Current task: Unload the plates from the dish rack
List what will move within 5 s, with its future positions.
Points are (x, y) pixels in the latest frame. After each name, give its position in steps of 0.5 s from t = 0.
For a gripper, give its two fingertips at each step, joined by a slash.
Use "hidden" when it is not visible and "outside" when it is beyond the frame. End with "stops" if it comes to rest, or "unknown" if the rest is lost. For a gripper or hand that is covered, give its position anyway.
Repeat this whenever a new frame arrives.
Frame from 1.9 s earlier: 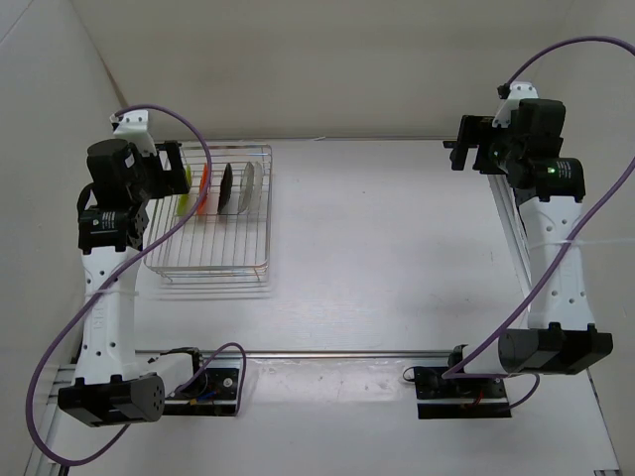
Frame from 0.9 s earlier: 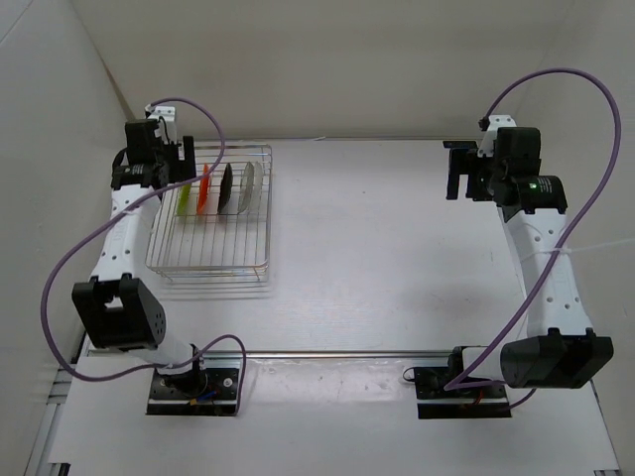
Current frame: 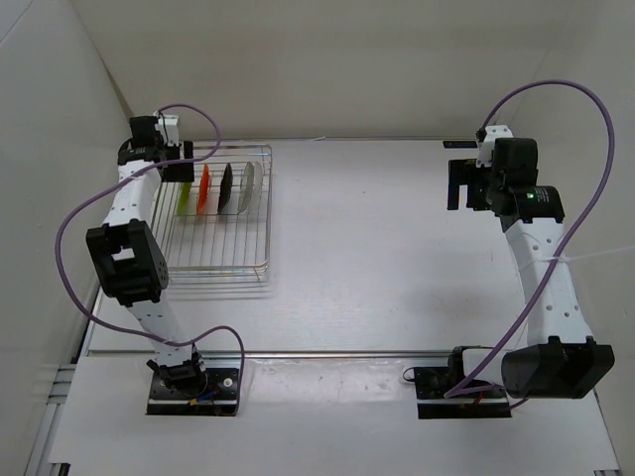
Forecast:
green plate: (184, 190) (184, 190) (184, 190) (185, 190) (186, 189) (177, 149) (258, 172) (334, 205) (370, 208) stops
robot's left gripper: (161, 177)/(190, 178) (171, 186)/(190, 186) (179, 188)/(190, 188) (186, 186)/(189, 186) (188, 185)/(190, 185) (187, 147)/(189, 147) (272, 179)/(273, 181) (336, 234)/(336, 236) (368, 238)/(367, 240) (368, 239)/(367, 241) (370, 236)/(367, 245)
robot's right gripper: (452, 197)/(492, 195) (452, 197)/(492, 195) (453, 200)/(493, 197) (453, 199)/(493, 197) (452, 201)/(492, 199) (452, 201)/(492, 199) (443, 171)/(482, 167) (401, 180)/(425, 167) (385, 199)/(402, 186) (392, 195)/(393, 194) (391, 191)/(391, 191)

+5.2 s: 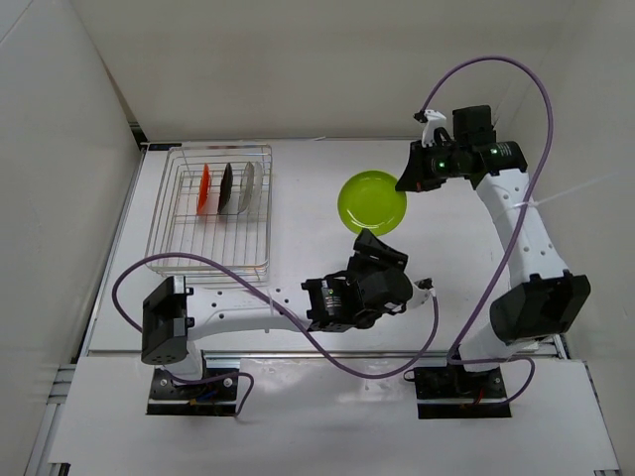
green plate: (372, 203) (404, 184) (416, 192) stops
orange plate: (203, 189) (203, 189) hidden (203, 189) (203, 189) (203, 189) (203, 189) (203, 189) (204, 183) (221, 156) (303, 169)
robot's left gripper: (367, 231)/(363, 248) (331, 187)/(333, 221) (221, 130)/(253, 150) (213, 155)/(246, 168) (198, 165)/(232, 172) (181, 164)/(211, 165) (194, 174)/(212, 174) (201, 182)/(208, 182) (208, 182)/(209, 182) (221, 147)/(222, 147) (309, 202)/(309, 203)
robot's right gripper: (397, 187)/(397, 187) (430, 175)/(430, 175) (441, 186)/(441, 186) (439, 191)/(442, 191) (433, 194)/(452, 198) (444, 171)/(472, 174) (438, 188)/(466, 189) (439, 188)/(467, 188) (439, 187)/(467, 188) (441, 183)/(469, 183) (410, 161)/(432, 156)

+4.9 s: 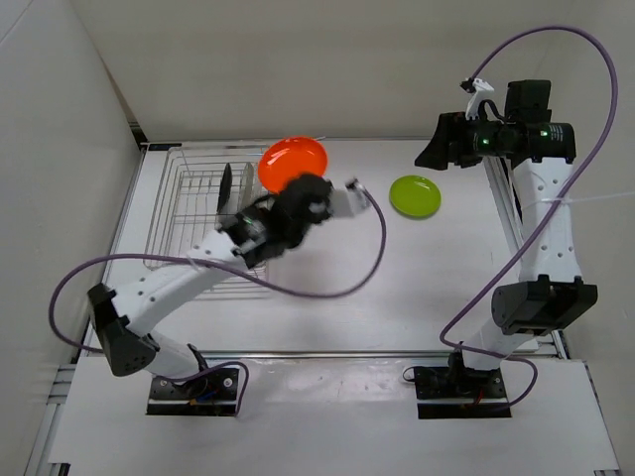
orange plate: (293, 166) (367, 192) (373, 197) (370, 201) (394, 188) (423, 185) (427, 191) (423, 189) (419, 191) (415, 194) (415, 194)
robot's left gripper: (301, 188)/(302, 189) (367, 225)/(367, 226) (371, 226)/(371, 227) (368, 228)/(367, 231) (358, 202)/(349, 234) (235, 131)/(260, 158) (220, 155)/(251, 173) (226, 160)/(257, 176) (227, 160)/(258, 176) (227, 162)/(258, 178) (208, 177)/(240, 182)
robot's right gripper: (415, 161)/(438, 158) (379, 184)/(395, 173) (382, 188)/(392, 180) (390, 179)/(390, 179) (414, 166)/(414, 166) (452, 190)/(452, 190) (451, 174)/(451, 174) (449, 179)/(449, 179) (448, 179)/(449, 180) (446, 182)/(450, 183) (443, 175)/(465, 179)

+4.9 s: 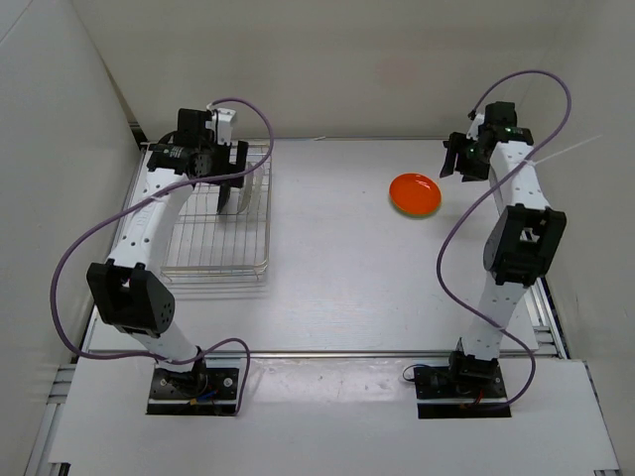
black plate: (225, 188) (225, 188) (225, 188) (225, 188) (225, 188) (225, 188) (225, 188) (227, 178) (261, 184) (309, 201) (344, 207)
robot's left gripper: (210, 175)/(243, 181) (202, 176)/(231, 178) (208, 186)/(233, 187) (215, 184)/(232, 185) (223, 182)/(232, 182) (229, 183)/(233, 183) (231, 183)/(232, 183) (232, 174)/(233, 174) (252, 154)/(252, 155) (315, 230)/(315, 231) (344, 241)/(343, 242)
robot's right gripper: (441, 176)/(462, 180) (435, 188)/(467, 187) (436, 190)/(469, 186) (435, 193)/(468, 190) (435, 194)/(468, 191) (435, 194)/(468, 191) (436, 197)/(469, 194) (438, 196)/(471, 193) (437, 192)/(470, 187) (410, 191)/(436, 177) (391, 210)/(409, 187)

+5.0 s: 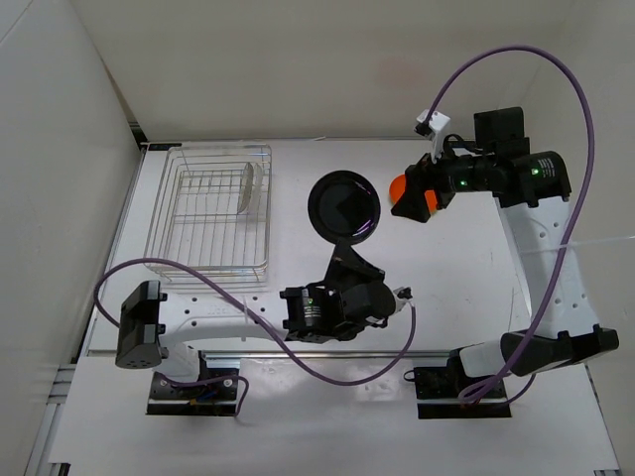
black plate: (344, 207) (369, 217) (370, 218) (370, 220) (399, 193) (419, 182) (422, 186) (420, 187) (420, 187) (418, 189) (415, 192)
robot's left gripper: (343, 240)/(342, 241) (364, 251)/(364, 251) (367, 252)/(367, 252) (366, 238)/(359, 254) (353, 205)/(351, 240) (230, 146)/(257, 172) (195, 157)/(230, 176) (197, 170)/(231, 188) (196, 180)/(229, 197) (194, 188)/(228, 203) (203, 187)/(237, 196)
robot's right gripper: (391, 209)/(410, 187) (380, 200)/(396, 181) (384, 193)/(386, 191) (388, 194)/(388, 194) (418, 170)/(418, 170) (444, 177)/(444, 177) (447, 176)/(447, 176) (445, 177)/(446, 177) (442, 180)/(445, 180) (435, 178)/(448, 182) (435, 175)/(460, 179)

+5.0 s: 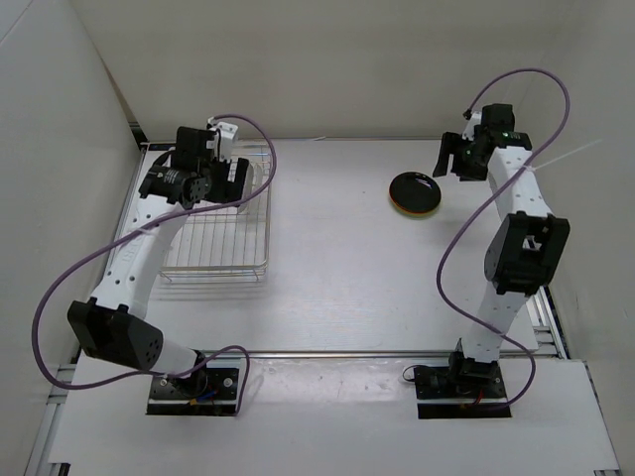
translucent grey plate: (246, 187) (246, 187) (246, 187) (246, 187) (246, 187) (246, 186) (244, 179) (235, 142) (325, 210) (364, 231) (372, 233)
robot's left gripper: (203, 187)/(237, 196) (214, 179)/(242, 180) (228, 171)/(250, 172) (238, 178)/(252, 178) (247, 178)/(252, 179) (251, 180)/(252, 180) (248, 173)/(248, 173) (257, 142)/(257, 143) (328, 243)/(328, 243) (360, 264)/(360, 264) (368, 264)/(368, 264)
robot's right gripper: (435, 175)/(460, 179) (440, 210)/(466, 208) (442, 213)/(468, 211) (442, 213)/(468, 211) (442, 214)/(468, 213) (443, 215)/(469, 213) (444, 213)/(470, 211) (441, 209)/(467, 207) (419, 184)/(446, 174) (395, 202)/(415, 189) (391, 214)/(404, 205)

